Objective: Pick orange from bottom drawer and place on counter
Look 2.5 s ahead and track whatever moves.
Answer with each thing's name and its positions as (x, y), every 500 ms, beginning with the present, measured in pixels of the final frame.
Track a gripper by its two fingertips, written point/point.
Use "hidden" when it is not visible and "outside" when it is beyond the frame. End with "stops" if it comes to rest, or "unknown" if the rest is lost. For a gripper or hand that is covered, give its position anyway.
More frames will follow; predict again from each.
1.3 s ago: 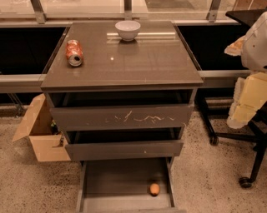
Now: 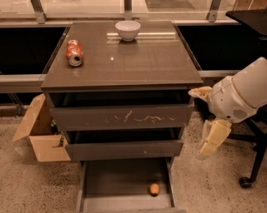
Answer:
robot gripper with yellow fingers: (189, 92)/(202, 157) (186, 94)/(200, 158) (183, 95)/(199, 159) outside outside outside

